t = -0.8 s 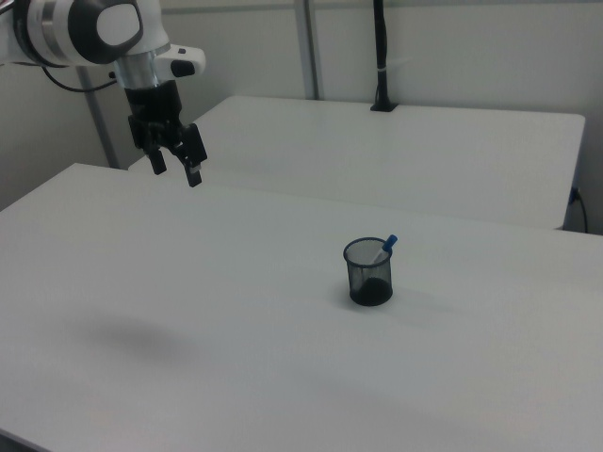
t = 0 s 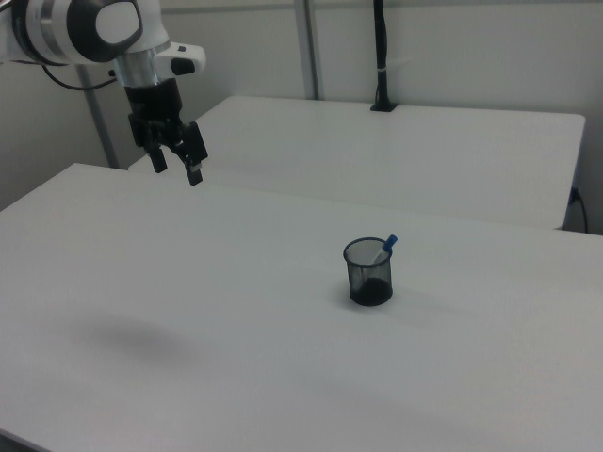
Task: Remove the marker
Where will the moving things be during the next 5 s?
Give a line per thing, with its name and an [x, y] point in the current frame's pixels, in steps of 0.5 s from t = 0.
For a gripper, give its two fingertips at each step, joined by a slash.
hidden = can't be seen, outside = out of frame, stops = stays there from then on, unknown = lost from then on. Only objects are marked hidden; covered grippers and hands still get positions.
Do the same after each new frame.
blue and white marker: [375, 263] [375, 263] [375, 263] [375, 263] [375, 263] [375, 263] [375, 263] [377, 262] [371, 254] [340, 222] [309, 189]
gripper: [197, 182]/[165, 171] [256, 183]/[226, 168] [343, 203]/[314, 185] [393, 231]/[366, 211] [405, 246]/[383, 229] [404, 246]/[389, 235] [402, 244]/[391, 236] [402, 239]/[395, 234] [401, 235]/[396, 231] [400, 203]/[395, 199] [358, 135]/[353, 132]

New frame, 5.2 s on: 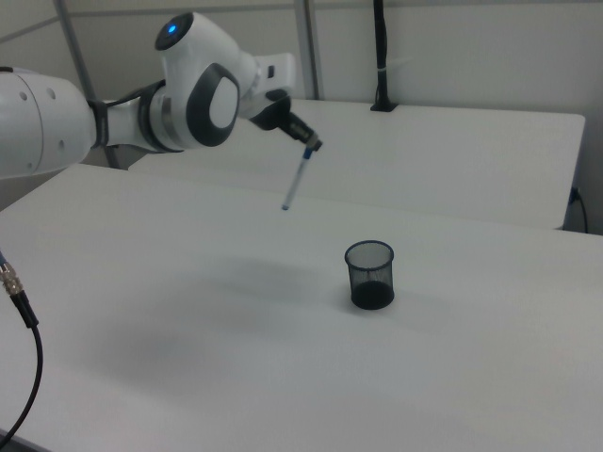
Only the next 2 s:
blue and white marker: [298, 177] [275, 213] [253, 248] [244, 263] [244, 263]
gripper: [319, 146]/[314, 143] [269, 184]/[264, 181] [239, 219]/[232, 215] [234, 215]/[214, 204] [210, 186]/[178, 179]

